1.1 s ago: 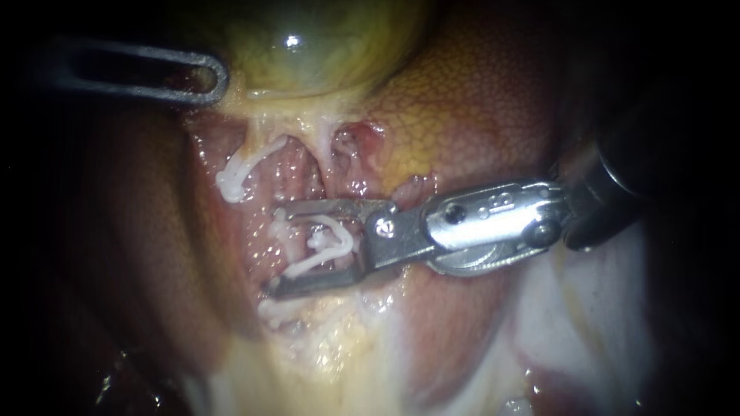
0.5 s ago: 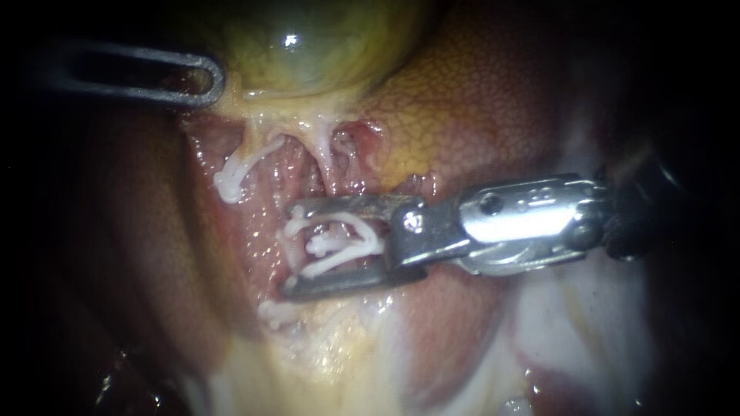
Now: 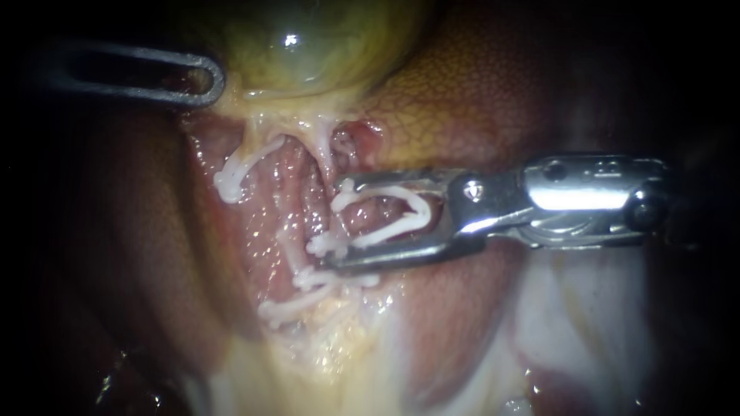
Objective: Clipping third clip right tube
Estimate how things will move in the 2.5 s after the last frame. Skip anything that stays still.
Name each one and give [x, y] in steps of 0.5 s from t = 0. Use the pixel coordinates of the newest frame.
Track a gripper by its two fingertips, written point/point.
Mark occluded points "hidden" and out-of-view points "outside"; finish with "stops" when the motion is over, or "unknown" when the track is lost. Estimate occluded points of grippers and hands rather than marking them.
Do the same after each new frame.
white surgical clip: [383, 216] [396, 195] [374, 177] [348, 166] [334, 157] [328, 147]
right gripper: [340, 181]/[321, 263] [356, 165]/[343, 235] [336, 152]/[326, 209] [302, 145]/[299, 197] [286, 136]/[283, 190] [280, 134]/[273, 172]

